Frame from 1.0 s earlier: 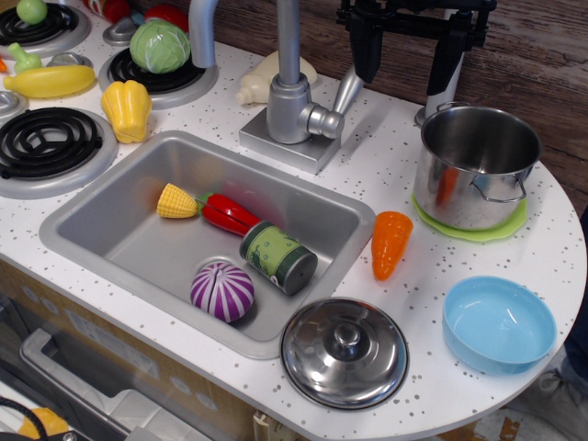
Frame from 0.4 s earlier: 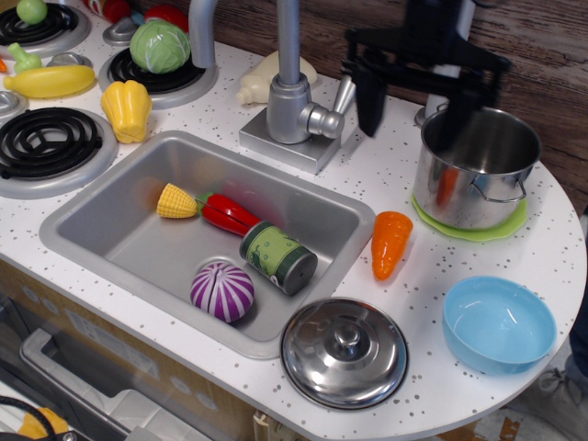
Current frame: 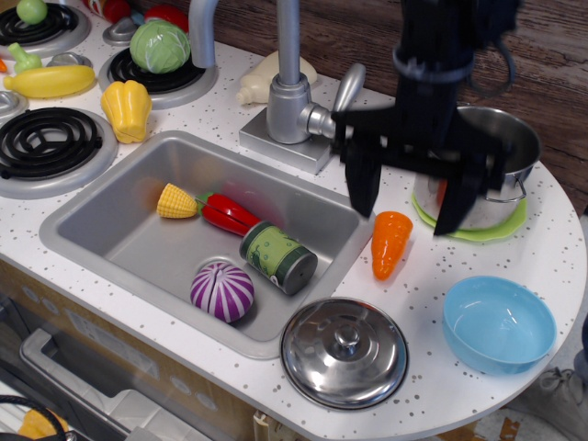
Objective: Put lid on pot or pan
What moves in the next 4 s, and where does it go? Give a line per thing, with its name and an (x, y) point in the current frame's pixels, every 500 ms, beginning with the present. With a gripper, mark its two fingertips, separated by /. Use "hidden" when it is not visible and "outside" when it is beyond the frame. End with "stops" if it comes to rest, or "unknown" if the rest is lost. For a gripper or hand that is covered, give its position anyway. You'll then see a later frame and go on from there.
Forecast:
shiny steel lid: (345, 353) (345, 353) (345, 353) (345, 353) (342, 333) (340, 307) (367, 232) (464, 135) (496, 118)
black robot gripper: (364, 216)/(442, 234) (338, 299)/(414, 325) (324, 322)/(396, 347) (314, 331)/(383, 356) (316, 316)/(371, 336) (322, 295)/(360, 310) (356, 221)/(385, 234) (455, 125)/(482, 132) (488, 109)/(514, 115)

